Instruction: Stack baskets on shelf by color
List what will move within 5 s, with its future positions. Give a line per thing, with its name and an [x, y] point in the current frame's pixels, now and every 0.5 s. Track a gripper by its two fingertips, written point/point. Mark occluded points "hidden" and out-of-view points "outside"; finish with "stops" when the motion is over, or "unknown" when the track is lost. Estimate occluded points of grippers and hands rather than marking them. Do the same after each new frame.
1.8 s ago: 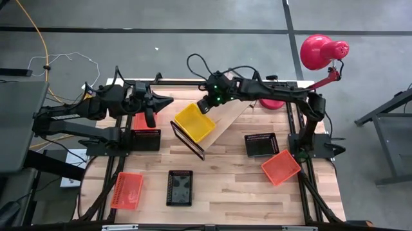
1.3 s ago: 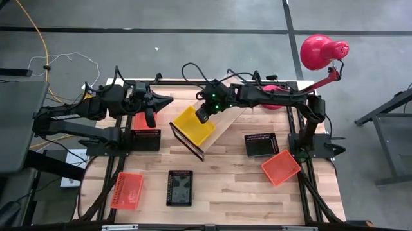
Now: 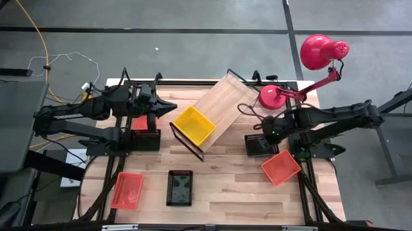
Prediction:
black plastic basket: [261, 144] [261, 144] [261, 144] [262, 147] [263, 150] [248, 122] [231, 103] [225, 106] [221, 108] stops
robot's right gripper: [263, 144]/[263, 144] [271, 143]/[276, 142] [270, 140]/[278, 138] [269, 143]/[275, 141] [274, 140]/[275, 140] [264, 108]/[264, 108] [242, 110]/[242, 110] [237, 116]/[237, 116] [235, 115]/[236, 116] [230, 114]/[233, 117] [240, 110]/[243, 111]

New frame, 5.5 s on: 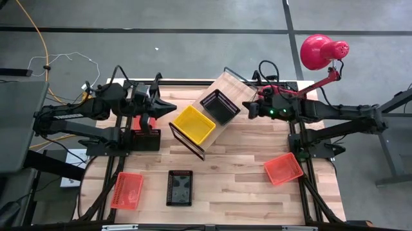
black plastic basket: [220, 107] [220, 107] [220, 107] [217, 108] [216, 109] stops
robot's right gripper: [242, 103]/[242, 103] [235, 98]/[235, 98] [229, 95]/[229, 95] [217, 94]/[217, 94] [240, 99]/[240, 99] [236, 106]/[236, 106] [233, 110]/[233, 110] [247, 109]/[247, 109] [253, 114]/[253, 114] [249, 117]/[249, 117] [250, 113]/[250, 113]

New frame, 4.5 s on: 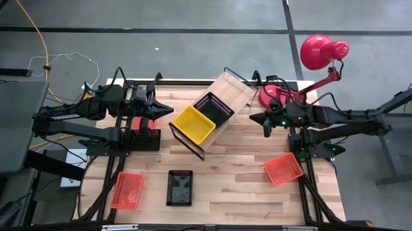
black plastic basket: [180, 188] [180, 188] [180, 188] [180, 188] [180, 188] [179, 188] [178, 185] [183, 165] [200, 131] [215, 102] [214, 106]
robot's left gripper: [174, 110]/[174, 110] [169, 108]/[169, 108] [157, 115]/[156, 123] [151, 150]/[150, 159] [176, 164]/[176, 173] [180, 172]/[179, 180] [173, 179]/[173, 179] [178, 115]/[178, 115] [201, 90]/[201, 90] [200, 97]/[200, 97] [200, 100]/[200, 100]

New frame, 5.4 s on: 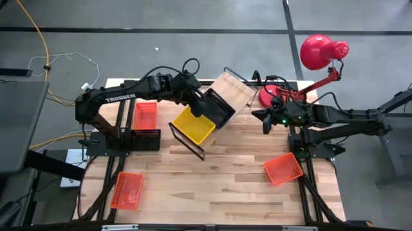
robot's left gripper: [200, 100]/[202, 102] [199, 83]/[202, 89] [210, 96]/[210, 96] [206, 99]/[206, 99] [188, 88]/[188, 88] [164, 116]/[164, 116] [163, 119]/[163, 119] [157, 115]/[157, 115] [155, 112]/[155, 112] [155, 111]/[155, 111] [154, 126]/[155, 129]

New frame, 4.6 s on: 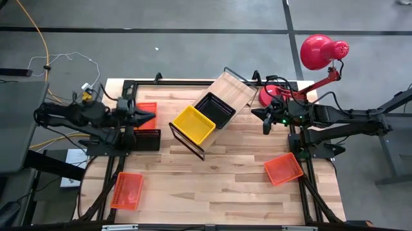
black plastic basket: [145, 140] [145, 140] [145, 140] [145, 140] [144, 141] [141, 141] [164, 122] [200, 109] [212, 108] [215, 109] [215, 110]
orange plastic basket: [145, 116] [145, 116] [145, 116] [145, 116] [147, 113] [152, 98] stops
robot's left gripper: [157, 115]/[157, 115] [151, 128]/[153, 131] [151, 132]/[159, 135] [155, 138]/[164, 141] [162, 141]/[164, 141] [156, 158]/[156, 158] [175, 120]/[175, 120] [223, 109]/[223, 109] [225, 115]/[225, 115] [224, 112]/[226, 115] [215, 100]/[218, 106]

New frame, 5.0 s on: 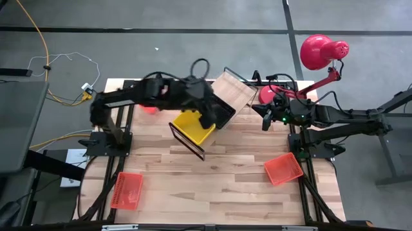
orange plastic basket: [283, 169] [283, 169] [283, 169] [283, 169] [282, 168] [274, 167] [257, 128] [243, 92] [237, 84] [233, 88] [233, 89]
robot's left gripper: [215, 100]/[218, 106] [186, 111]/[186, 112] [165, 118]/[165, 118] [165, 119]/[165, 119] [165, 118]/[165, 118] stops
robot's right gripper: [251, 106]/[251, 106] [250, 110]/[250, 110] [249, 132]/[250, 130] [266, 171]/[271, 168] [267, 175]/[273, 172] [266, 177]/[266, 177] [264, 153]/[264, 153] [249, 106]/[249, 106] [250, 96]/[250, 96] [243, 101]/[243, 101] [244, 102]/[241, 98]

